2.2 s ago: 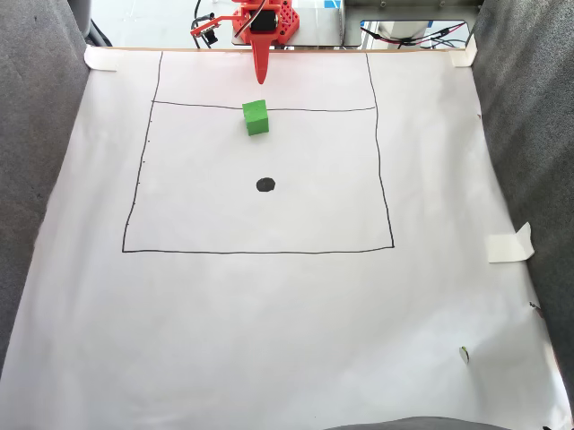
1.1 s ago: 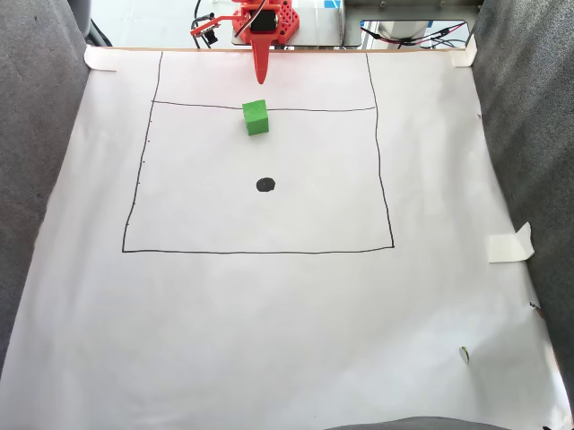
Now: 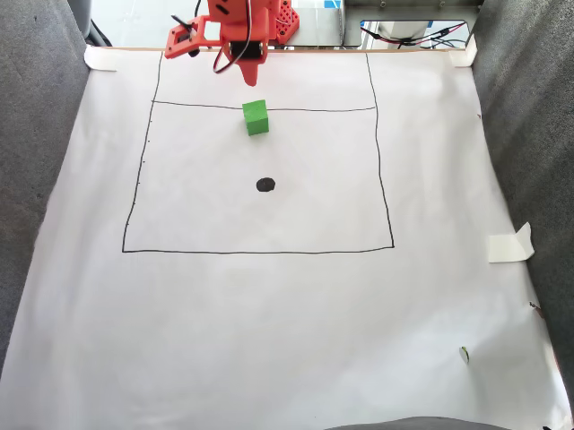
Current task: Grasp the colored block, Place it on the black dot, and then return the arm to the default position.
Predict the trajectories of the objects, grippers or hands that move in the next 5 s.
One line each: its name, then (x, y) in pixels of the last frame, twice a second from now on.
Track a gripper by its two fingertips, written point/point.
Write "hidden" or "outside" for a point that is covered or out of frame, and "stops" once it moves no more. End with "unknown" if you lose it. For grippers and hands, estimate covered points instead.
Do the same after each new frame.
green block: (256, 117) (256, 117) (256, 117) (256, 117) (256, 117) (256, 117) (254, 116) (253, 113) (251, 110) (252, 118) (253, 130)
gripper: (254, 85)/(254, 85) (253, 89)/(253, 90) (251, 96)/(249, 115) (253, 85)/(255, 129) (251, 85)/(255, 130) (252, 86)/(256, 130) (251, 88)/(255, 131) (251, 91)/(254, 123) (250, 92)/(251, 103) (251, 89)/(252, 99) (258, 104)/(255, 114)

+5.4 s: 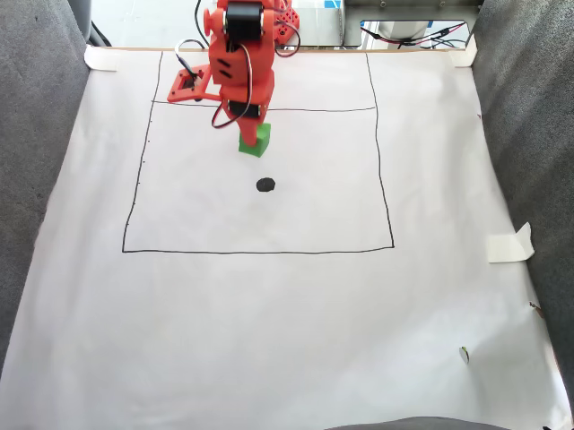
green block: (255, 139) (260, 159) (262, 168) (263, 171) (264, 173) stops
gripper: (258, 132)/(253, 142) (263, 155)/(258, 164) (270, 162)/(265, 171) (267, 166)/(262, 174) (267, 163)/(262, 172) (268, 162)/(263, 170) (268, 160)/(262, 172) (268, 157)/(250, 192) (283, 112)/(269, 155) (277, 41)/(273, 52) (270, 40)/(270, 40)

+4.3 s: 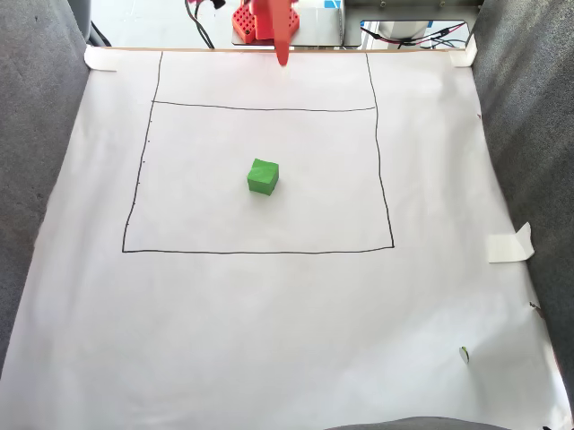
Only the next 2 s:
gripper: (286, 58)/(279, 80) (273, 40)/(274, 43) (266, 45)/(266, 45) (253, 75)/(253, 76) (246, 92)/(246, 92)

